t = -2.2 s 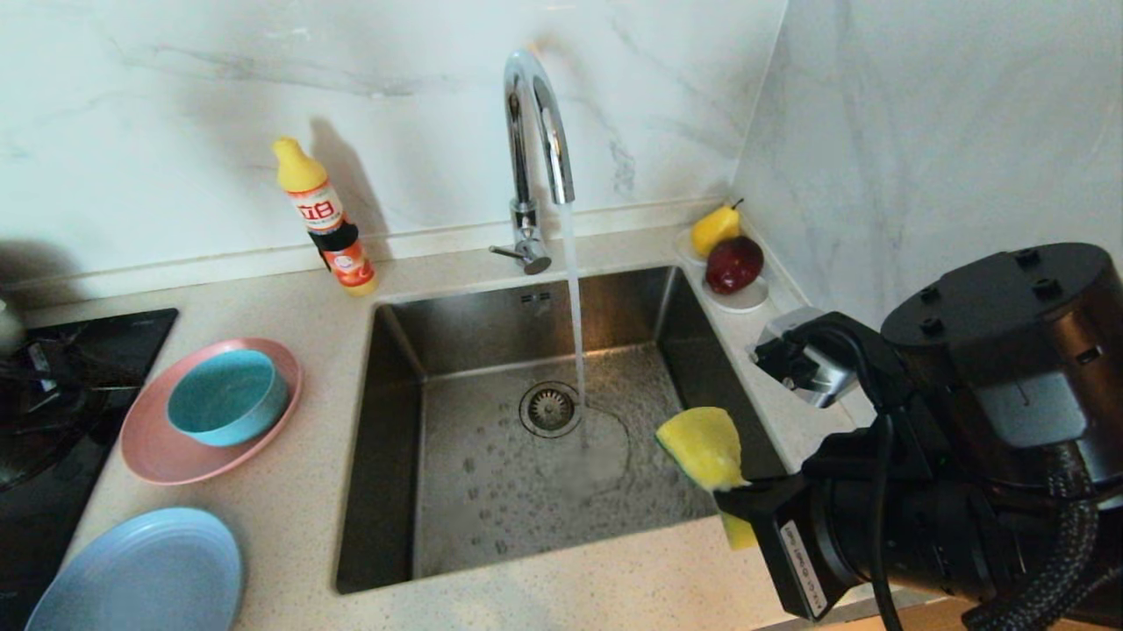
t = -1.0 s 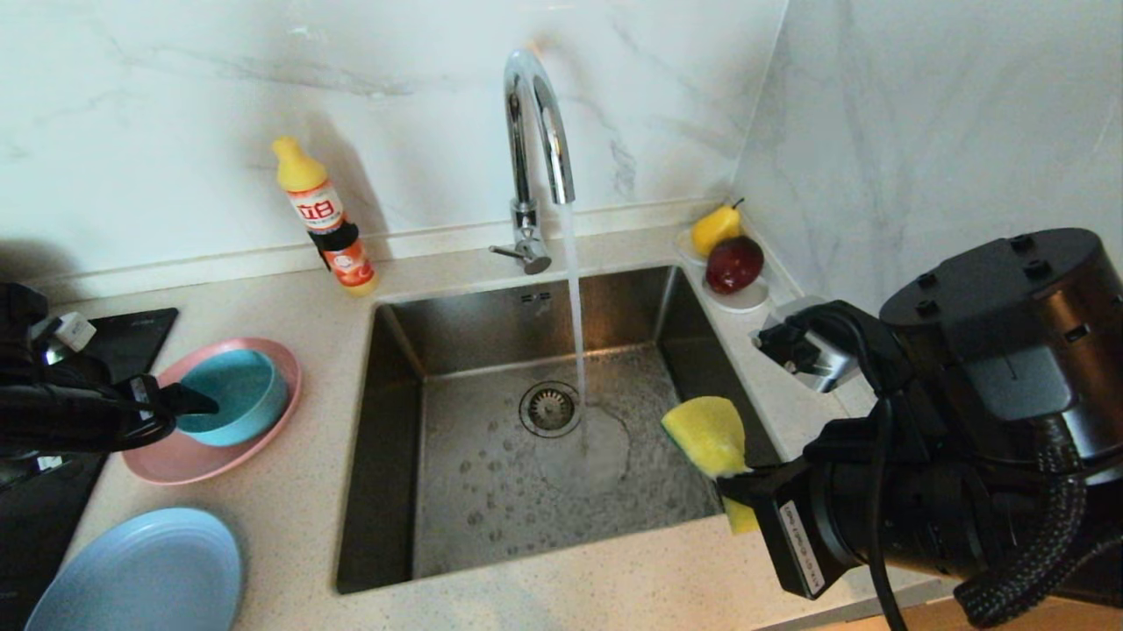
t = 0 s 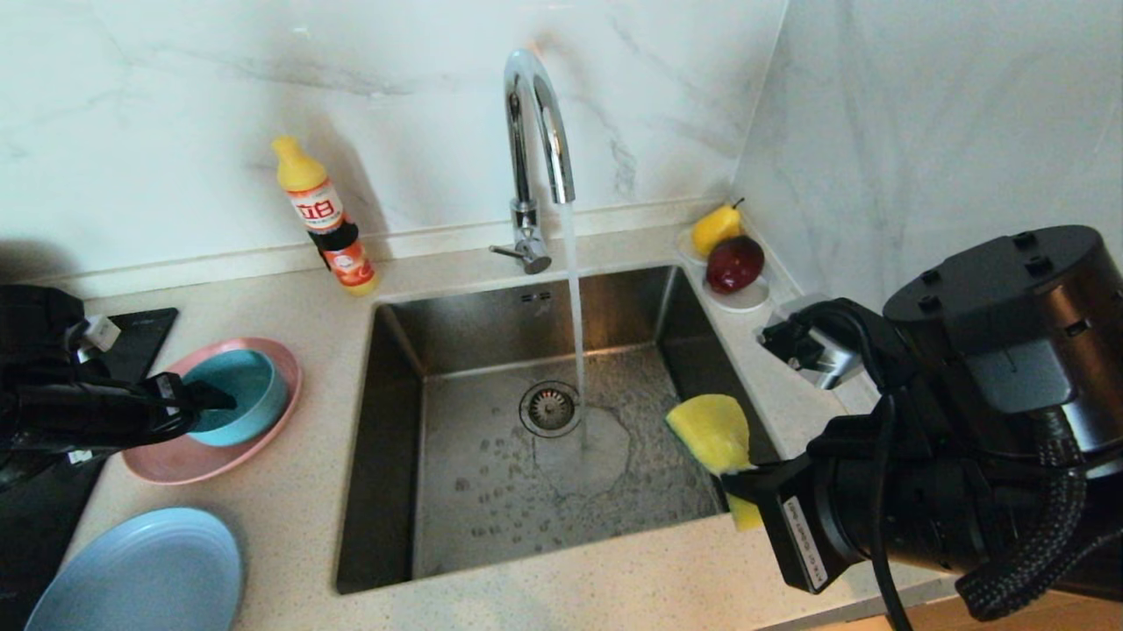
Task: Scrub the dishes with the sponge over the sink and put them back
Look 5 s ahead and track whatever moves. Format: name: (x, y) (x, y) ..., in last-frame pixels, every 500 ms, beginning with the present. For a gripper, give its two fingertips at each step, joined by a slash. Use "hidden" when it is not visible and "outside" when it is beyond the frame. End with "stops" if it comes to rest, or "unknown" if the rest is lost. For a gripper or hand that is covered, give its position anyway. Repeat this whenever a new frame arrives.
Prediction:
robot's left gripper: (144, 441)/(230, 403) (149, 434)/(226, 401) (183, 411)/(195, 406) (191, 411)/(193, 410) (179, 390)/(181, 390) (175, 390)/(177, 389) (164, 406)/(197, 393) (159, 424)/(222, 393) (155, 427)/(229, 391) (171, 428)/(219, 404) (192, 414)/(196, 412)

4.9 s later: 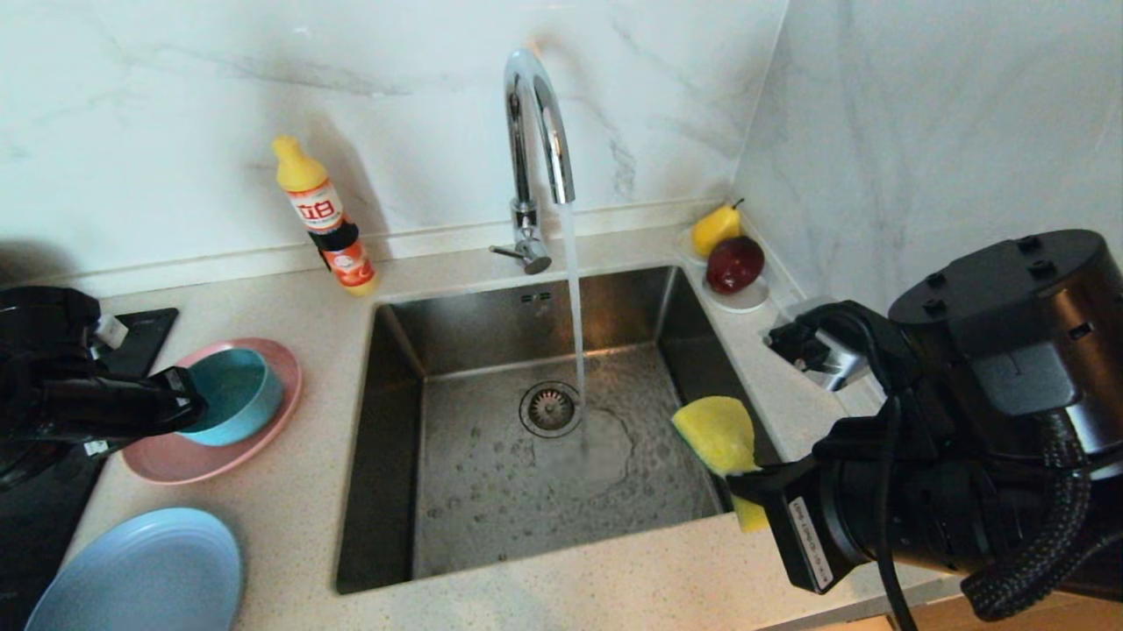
teal bowl: (225, 396) (215, 386) (241, 336) (270, 284) (322, 255) (418, 291) (502, 320) (541, 327) stops
robot's left gripper: (192, 415)/(196, 413) (183, 405)/(186, 403) (136, 346)/(140, 344) (155, 276)/(159, 274) (292, 278)/(296, 276) (395, 318)/(399, 316) (463, 332)/(467, 331) (505, 341)/(508, 340) stops
robot's right gripper: (728, 489)/(730, 488) (729, 490)/(731, 489) (728, 488)/(730, 487) (725, 485)/(727, 484) (726, 482)/(728, 481) (728, 477)/(730, 476) (730, 472)/(732, 471) stops

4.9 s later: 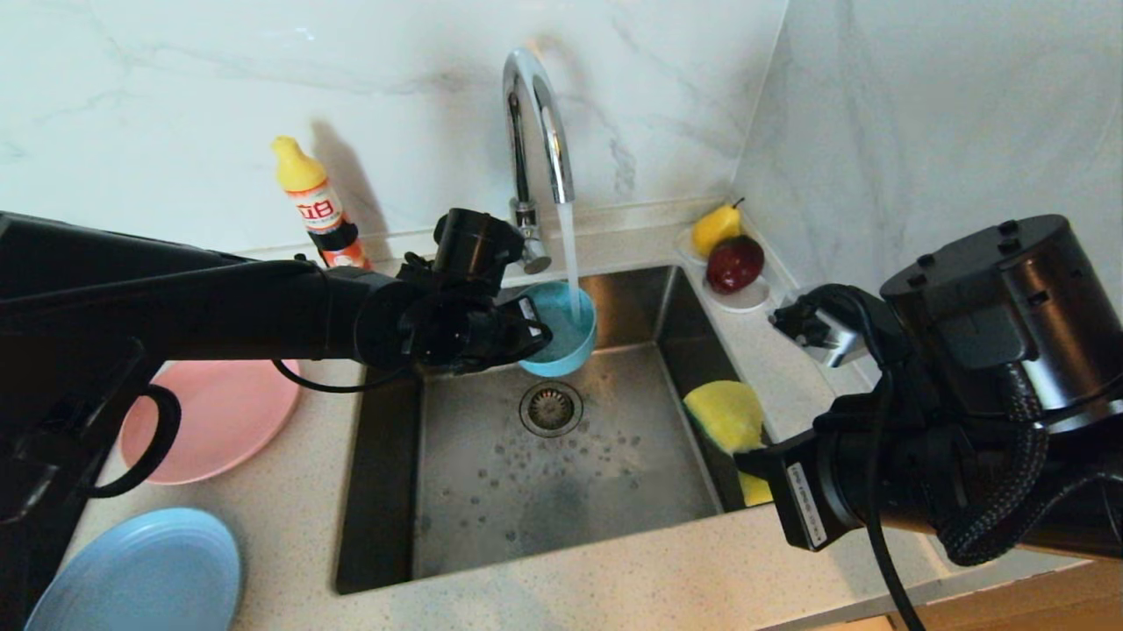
teal bowl: (551, 330) (540, 323) (528, 317) (487, 271) (465, 211) (448, 171) (434, 155) (440, 184) (456, 252) (472, 343) (508, 352)
yellow and green sponge: (735, 438) (735, 438) (735, 438) (731, 443) (723, 447) (718, 448) (717, 447) (719, 436) (712, 414) (690, 392) (657, 408)
robot's left gripper: (512, 339)/(515, 337) (512, 337)/(516, 336) (484, 323)/(487, 322) (445, 278)/(448, 278) (419, 196)/(423, 196) (400, 157)/(404, 156) (384, 137)/(388, 136) (388, 148)/(392, 148) (407, 232)/(411, 232) (429, 325)/(432, 326) (473, 337)/(477, 337)
robot's right gripper: (735, 466)/(737, 465) (736, 466)/(737, 465) (736, 467)/(738, 466) (732, 469)/(733, 468) (723, 474)/(725, 474) (718, 475)/(720, 474) (718, 474)/(720, 473) (719, 470)/(721, 469) (711, 437)/(713, 436) (684, 419)/(686, 418) (665, 452)/(667, 451)

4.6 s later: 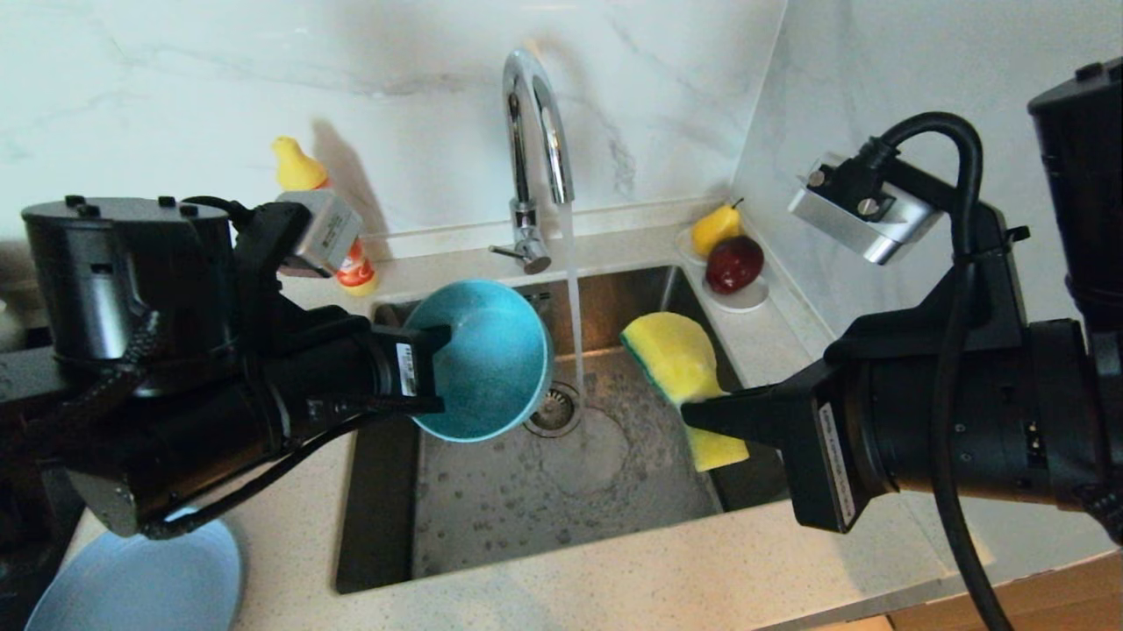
teal bowl: (475, 361) (516, 350) (556, 338) (574, 342) (574, 346) (575, 345) (577, 343) (582, 343) (583, 347) (580, 339) (572, 323)
yellow and green sponge: (686, 387) (649, 413) (612, 438) (604, 399) (624, 367) (625, 355) (624, 347) (615, 320) (609, 321) (602, 327) (601, 327)
robot's left gripper: (438, 332)/(442, 332) (477, 332)/(481, 332) (501, 304)/(505, 304) (518, 306)/(522, 306) (519, 313)/(523, 314) (516, 299)/(520, 299) (517, 304)/(522, 304) (524, 308)/(528, 308) (526, 312)/(530, 312) (522, 304)/(527, 304) (514, 287)/(519, 288)
robot's right gripper: (681, 421)/(683, 420) (657, 459)/(660, 457) (600, 476)/(602, 476) (590, 426)/(592, 426) (609, 391)/(611, 392) (627, 395)/(629, 396) (609, 364)/(611, 364) (597, 334)/(599, 335) (592, 332)/(594, 333) (583, 345)/(584, 346) (578, 362)/(580, 363)

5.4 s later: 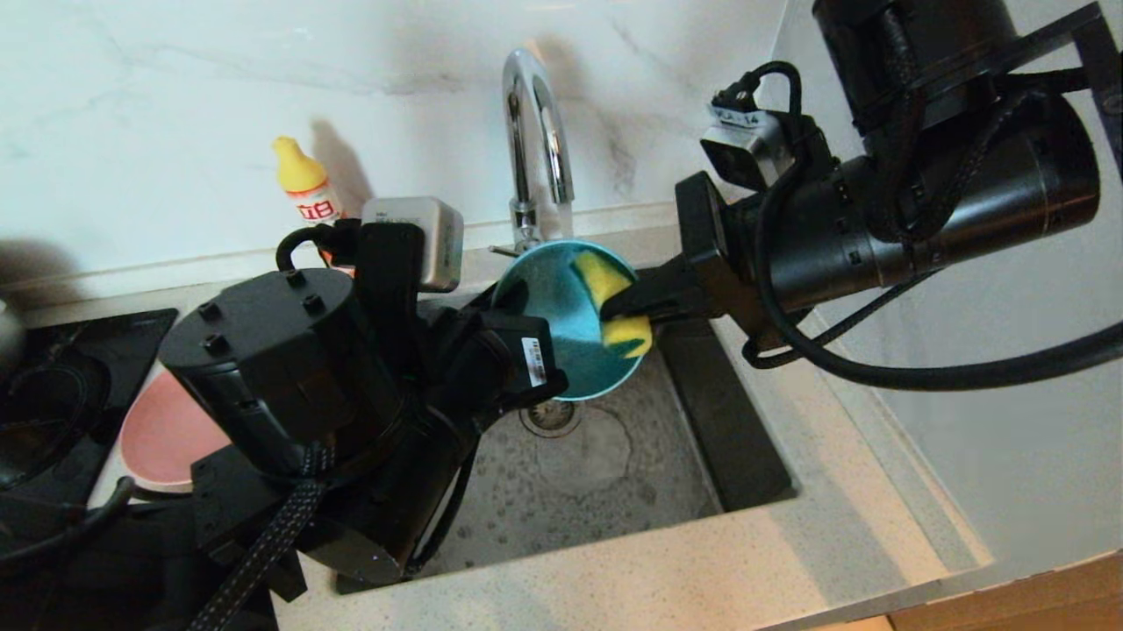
yellow and green sponge: (614, 303) (613, 305) (616, 317) (600, 337) (583, 355) (591, 347) (614, 315) (616, 293) (600, 296) (587, 314) (592, 333)
robot's right gripper: (594, 321)/(596, 322) (591, 307)/(592, 309) (603, 331)/(605, 332) (593, 356)/(595, 358) (560, 378)/(562, 379) (574, 370)/(575, 371) (597, 329)/(598, 331) (605, 291)/(607, 292) (582, 301)/(583, 303) (552, 336)/(554, 338) (579, 349)/(580, 350)

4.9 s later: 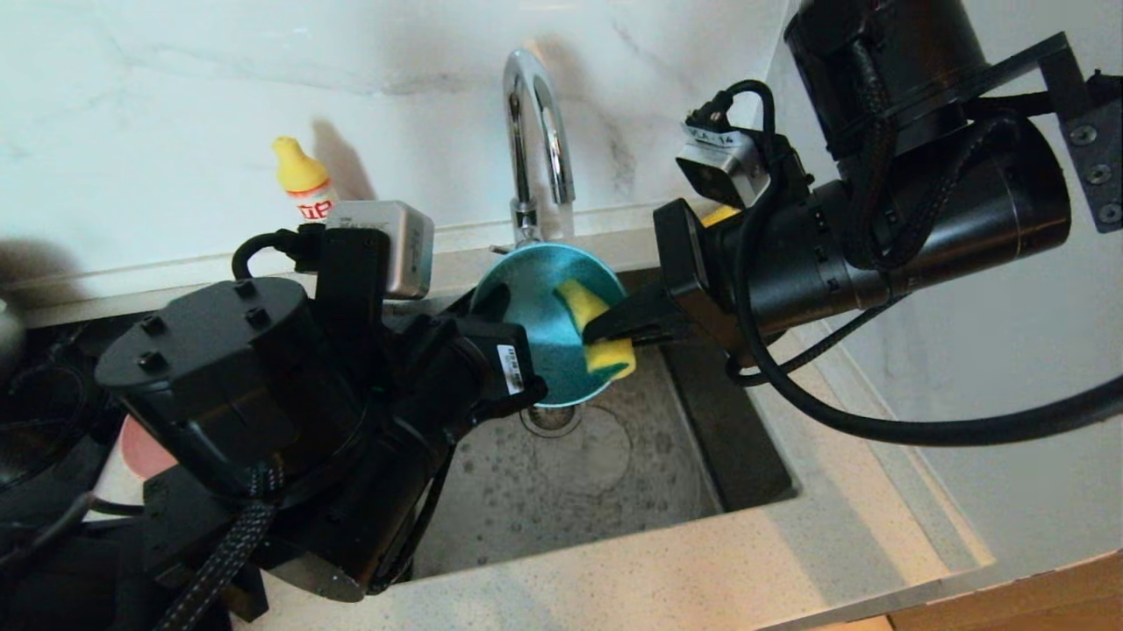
teal bowl: (551, 324) (536, 321) (533, 317) (533, 314) (533, 314) (536, 318) (522, 338) (506, 361) (518, 376) (523, 368) (537, 370)
yellow and green sponge: (595, 330) (574, 359) (551, 386) (545, 381) (581, 337) (595, 297) (641, 287) (695, 288) (713, 343) (724, 372) (719, 377)
robot's left gripper: (493, 291)/(497, 292) (479, 289)/(484, 289) (477, 285)/(482, 285) (477, 282)/(481, 282) (477, 282)/(481, 282) (477, 286)/(481, 286) (475, 306)/(479, 306) (456, 341)/(460, 341) (474, 382)/(477, 381) (482, 375)/(485, 374) (496, 377)/(499, 376)
robot's right gripper: (577, 344)/(579, 345) (559, 380)/(561, 381) (529, 419)/(531, 420) (520, 417)/(523, 417) (562, 360)/(564, 361) (590, 302)/(591, 303) (621, 274)/(623, 276) (680, 305)/(682, 306) (705, 364)/(706, 365) (715, 395)/(717, 396) (713, 400)/(714, 401)

